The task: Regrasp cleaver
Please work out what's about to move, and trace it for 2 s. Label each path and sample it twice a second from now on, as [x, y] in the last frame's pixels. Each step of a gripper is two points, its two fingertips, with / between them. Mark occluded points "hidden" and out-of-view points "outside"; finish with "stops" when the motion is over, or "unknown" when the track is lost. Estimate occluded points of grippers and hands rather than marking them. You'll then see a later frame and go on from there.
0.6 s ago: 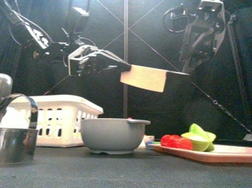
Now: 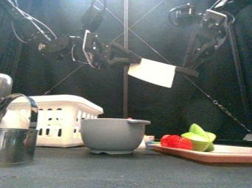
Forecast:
cleaver with black handle: [158, 73] [163, 87] [164, 94] [166, 88] [167, 83]
robot's left gripper: [135, 57]/[135, 53] [146, 62]/[146, 57] [148, 79]/[150, 75] [147, 67]/[148, 62] [149, 66]/[149, 61]
robot's right gripper: [184, 57]/[185, 67] [201, 68]/[197, 75] [192, 53]/[195, 65] [196, 52]/[195, 67] [199, 64]/[197, 79]

